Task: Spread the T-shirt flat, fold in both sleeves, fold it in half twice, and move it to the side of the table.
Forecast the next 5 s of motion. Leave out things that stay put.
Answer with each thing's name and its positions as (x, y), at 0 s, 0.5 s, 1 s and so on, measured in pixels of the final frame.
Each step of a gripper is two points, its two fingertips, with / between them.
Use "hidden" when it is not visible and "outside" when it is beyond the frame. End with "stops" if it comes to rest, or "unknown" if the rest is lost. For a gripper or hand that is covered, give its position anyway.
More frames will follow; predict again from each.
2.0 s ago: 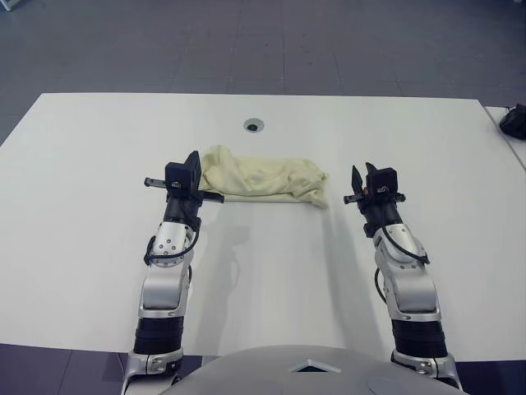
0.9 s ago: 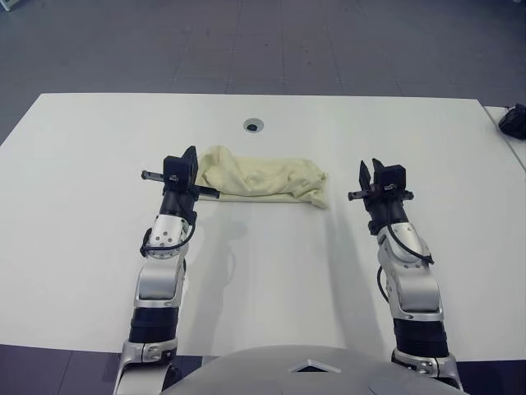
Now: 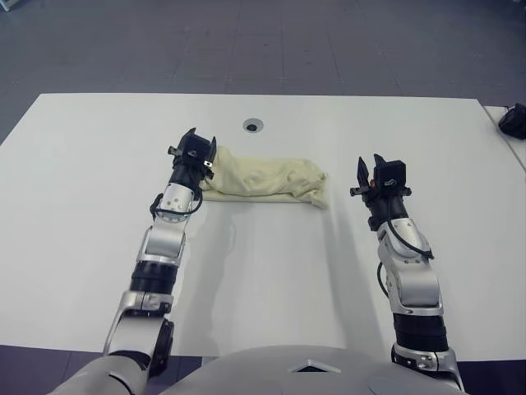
pale yellow T-shirt: (260, 179) (298, 225) (301, 260) (296, 254) (292, 247) (289, 242) (289, 243) (288, 243) (286, 234) (284, 223) (283, 212)
left gripper: (196, 128)/(215, 137) (242, 184)/(260, 216) (237, 196)/(260, 233) (232, 191)/(256, 228) (229, 182)/(253, 222) (233, 178)/(254, 217) (264, 192)/(267, 214) (278, 203)/(277, 222) (271, 192)/(271, 206) (259, 174)/(261, 184) (248, 156)/(251, 162)
right gripper: (359, 156)/(374, 153) (365, 158)/(373, 156) (342, 225)/(354, 212) (322, 242)/(330, 227) (322, 230)/(324, 219) (324, 228)/(321, 221) (331, 266)/(327, 258) (326, 267)/(322, 261) (329, 237)/(325, 230) (334, 200)/(332, 194) (339, 164)/(339, 157)

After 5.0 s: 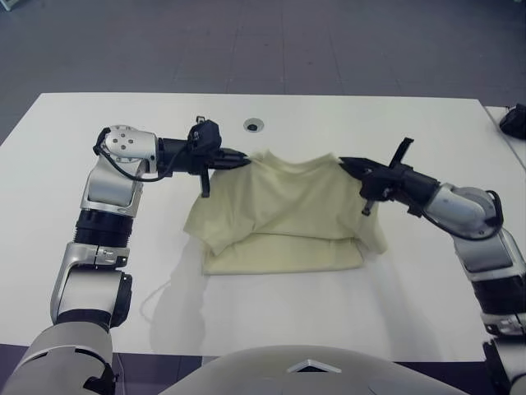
pale yellow T-shirt: (283, 212) (274, 107) (306, 78) (281, 162) (285, 235) (286, 242) (287, 243) (297, 245) stops
left gripper: (248, 156)/(251, 162) (228, 13)/(230, 18) (240, 49)/(241, 53) (236, 195)/(236, 198) (229, 295)/(228, 303) (238, 188)/(243, 215) (226, 124)/(239, 161) (215, 123)/(229, 161) (190, 119)/(214, 152) (175, 199)/(197, 212) (190, 269)/(195, 272)
right gripper: (339, 164)/(339, 157) (338, 32)/(339, 26) (361, 2)/(363, 0) (343, 185)/(341, 179) (359, 314)/(354, 306) (374, 233)/(379, 209) (372, 228)/(378, 190) (396, 256)/(415, 214) (384, 221)/(424, 190) (382, 234)/(424, 219) (409, 269)/(448, 270)

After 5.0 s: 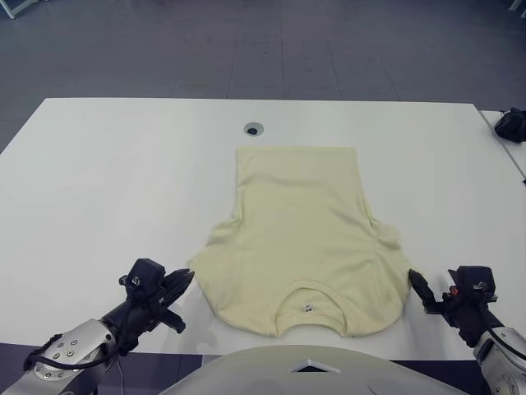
pale yellow T-shirt: (300, 246) (299, 248) (299, 248) (296, 247) (296, 246) (303, 245) (306, 245) (305, 239) (301, 224) (298, 209) (295, 194)
left gripper: (190, 269)/(195, 272) (176, 266)/(198, 272) (194, 257)/(208, 262) (196, 261)/(200, 262) (211, 248)/(214, 250) (234, 237)/(238, 240) (248, 235)/(255, 246) (240, 213)/(254, 230) (232, 190)/(250, 208) (222, 187)/(239, 213) (209, 198)/(224, 236)
right gripper: (409, 269)/(448, 270) (403, 272)/(418, 274) (401, 266)/(410, 267) (378, 263)/(387, 262) (356, 256)/(364, 252) (371, 229)/(394, 222) (375, 252)/(406, 239) (370, 265)/(404, 249) (361, 258)/(394, 239) (362, 255)/(393, 229) (372, 255)/(397, 220)

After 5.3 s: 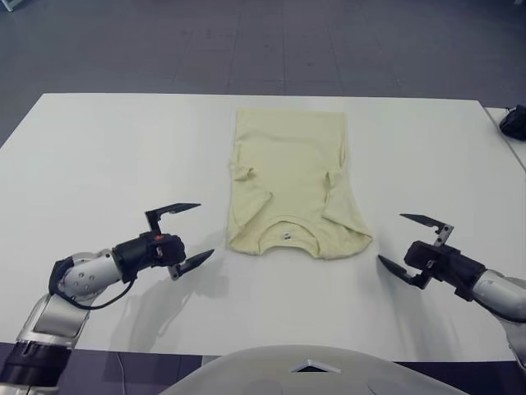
pale yellow T-shirt: (293, 185) (291, 188) (290, 191) (289, 193) (289, 203) (297, 244) (297, 259) (292, 244) (289, 234) (287, 219) (287, 217)
left gripper: (201, 204)/(215, 249) (226, 214)/(231, 257) (234, 221)/(232, 249) (231, 233)/(230, 248) (229, 250)/(229, 254) (233, 283)/(231, 290) (233, 278)/(233, 290) (229, 223)/(233, 234) (231, 198)/(237, 207) (223, 169)/(230, 179) (228, 176)/(233, 185)
right gripper: (377, 254)/(399, 215) (360, 243)/(371, 197) (353, 247)/(354, 217) (353, 247)/(351, 231) (358, 257)/(355, 249) (386, 297)/(386, 282) (394, 282)/(398, 265) (362, 225)/(369, 210) (344, 193)/(351, 180) (342, 168)/(350, 155) (330, 164)/(338, 157)

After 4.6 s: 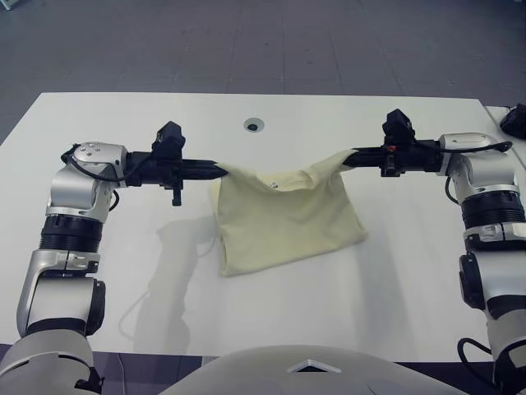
pale yellow T-shirt: (286, 216) (288, 217) (288, 217) (292, 215) (296, 213) (298, 212) (293, 214) (288, 216) (284, 217) (280, 218) (279, 218)
left gripper: (222, 164)/(228, 173) (229, 179)/(234, 188) (211, 174)/(227, 183) (220, 182)/(233, 201) (229, 189)/(239, 220) (236, 189)/(242, 230) (233, 164)/(233, 207) (229, 138)/(224, 184) (234, 138)/(233, 181) (239, 138)/(241, 179) (230, 196)/(231, 242)
right gripper: (342, 163)/(350, 150) (327, 165)/(334, 159) (341, 151)/(342, 148) (339, 151)/(348, 145) (337, 151)/(355, 142) (337, 153)/(360, 142) (347, 163)/(360, 157) (357, 174)/(359, 171) (342, 193)/(345, 188) (328, 212)/(331, 204) (340, 277)/(342, 251)

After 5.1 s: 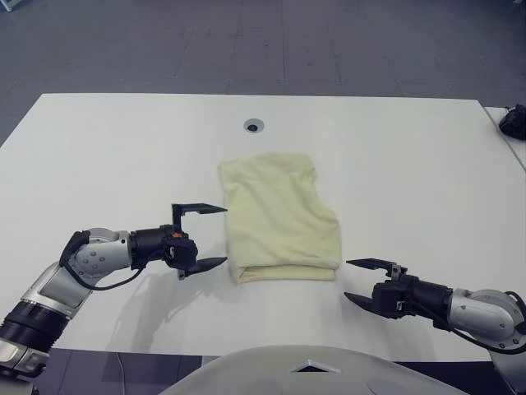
pale yellow T-shirt: (279, 218) (278, 219) (278, 218) (279, 217) (284, 222) (304, 251) (302, 262) (294, 244) stops
left gripper: (228, 210)/(228, 258) (229, 235)/(224, 281) (245, 234)/(237, 275) (252, 250)/(246, 272) (249, 264)/(246, 273) (247, 276)/(242, 283) (238, 245)/(236, 255) (245, 203)/(247, 214) (253, 202)/(257, 213) (260, 200)/(267, 213) (266, 198)/(275, 212)
right gripper: (344, 292)/(345, 262) (319, 276)/(328, 232) (323, 267)/(325, 238) (324, 262)/(323, 249) (328, 272)/(327, 264) (348, 326)/(352, 314) (349, 259)/(358, 246) (334, 213)/(341, 202) (333, 232)/(339, 224) (333, 251)/(336, 246) (333, 267)/(334, 263)

